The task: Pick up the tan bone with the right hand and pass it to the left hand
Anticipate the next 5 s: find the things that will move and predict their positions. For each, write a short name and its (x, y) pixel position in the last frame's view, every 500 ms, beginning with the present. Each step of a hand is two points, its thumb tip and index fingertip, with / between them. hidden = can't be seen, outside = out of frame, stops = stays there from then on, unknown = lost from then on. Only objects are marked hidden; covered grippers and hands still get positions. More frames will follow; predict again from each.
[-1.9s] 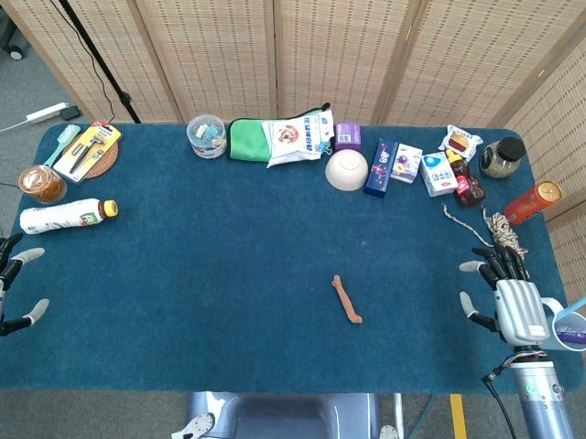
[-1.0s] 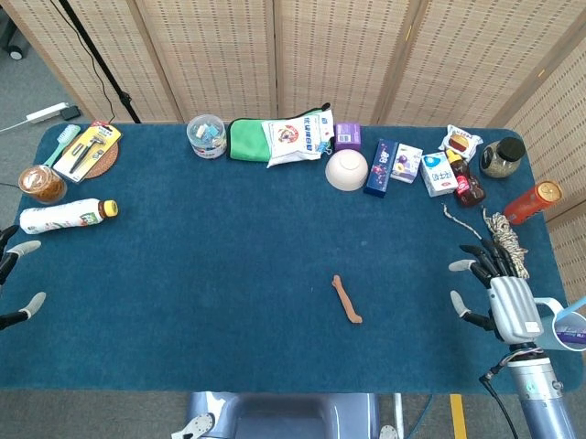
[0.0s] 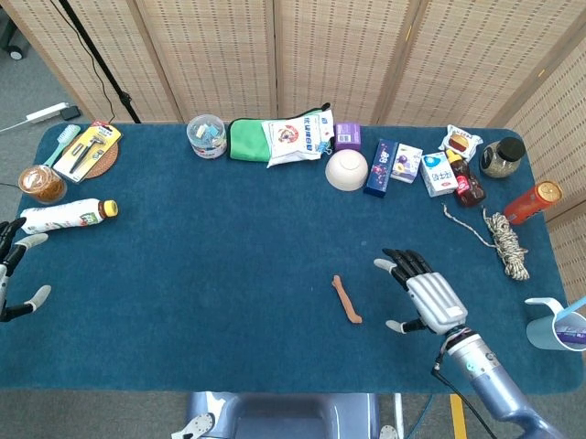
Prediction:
tan bone-shaped clay stick: (346, 300) (346, 300) (346, 300) (346, 300) (346, 300) (351, 294) (377, 284) (393, 279) stops
left robot hand: (49, 287)/(47, 236) (48, 290)/(45, 239) (40, 292)/(37, 241) (34, 294)/(28, 244) (35, 296)/(30, 246) (40, 296)/(35, 244) (45, 294)/(40, 242) stops
right robot hand: (387, 323)/(375, 262) (363, 320)/(349, 258) (348, 317)/(331, 260) (337, 316)/(319, 261) (340, 319)/(321, 264) (357, 310)/(339, 255) (380, 297)/(365, 242) (385, 295)/(372, 248) (395, 291)/(382, 255) (405, 277)/(395, 252) (404, 276)/(396, 256)

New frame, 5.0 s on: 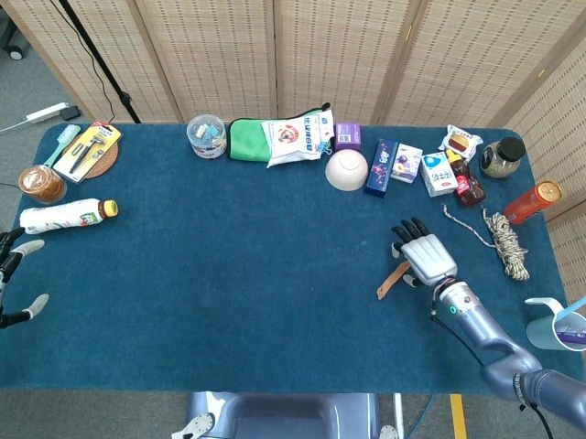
tan bone-shaped clay stick: (393, 279) (393, 279) (393, 279) (393, 280) (393, 282) (392, 284) (378, 285) (362, 282) (345, 282) (332, 286) (325, 291)
left robot hand: (47, 295)/(43, 242) (42, 298)/(38, 245) (42, 298)/(38, 245) (42, 298)/(38, 245) (44, 297)/(39, 244) (51, 296)/(48, 243) (103, 291)/(116, 242) (167, 295)/(189, 259) (218, 298)/(243, 272) (253, 297)/(278, 277) (274, 299)/(301, 281)
right robot hand: (404, 276)/(396, 256) (405, 274)/(397, 258) (404, 273)/(397, 259) (404, 274)/(398, 263) (405, 277)/(401, 268) (404, 279)/(403, 271) (392, 283)/(392, 275) (376, 284)/(378, 275) (360, 287)/(364, 279) (346, 292)/(352, 284) (339, 297)/(345, 289)

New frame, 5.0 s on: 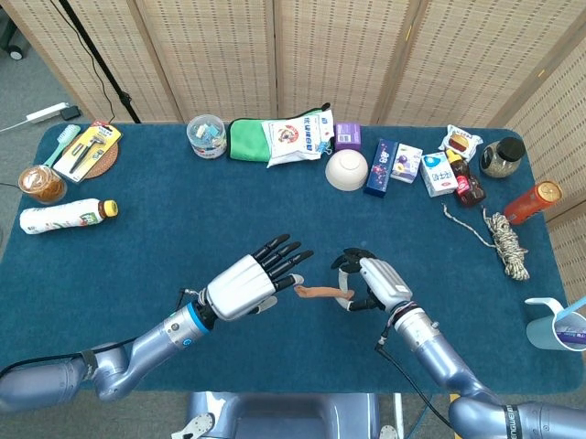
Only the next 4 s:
tan bone-shaped clay stick: (324, 292) (318, 296) (316, 299) (317, 301) (318, 301) (319, 301) (320, 299) (313, 286) (302, 274)
left robot hand: (276, 299)/(302, 281) (290, 303)/(311, 288) (297, 306)/(314, 291) (301, 306)/(317, 292) (304, 304)/(318, 292) (305, 303)/(318, 292) (302, 300)/(314, 290) (285, 279)/(290, 272) (251, 265)/(255, 257)
right robot hand: (339, 297)/(344, 289) (333, 302)/(338, 294) (330, 305)/(335, 298) (330, 308)/(336, 300) (331, 310)/(337, 302) (332, 311)/(339, 303) (336, 308)/(343, 302) (345, 302)/(353, 298) (356, 296)/(364, 294)

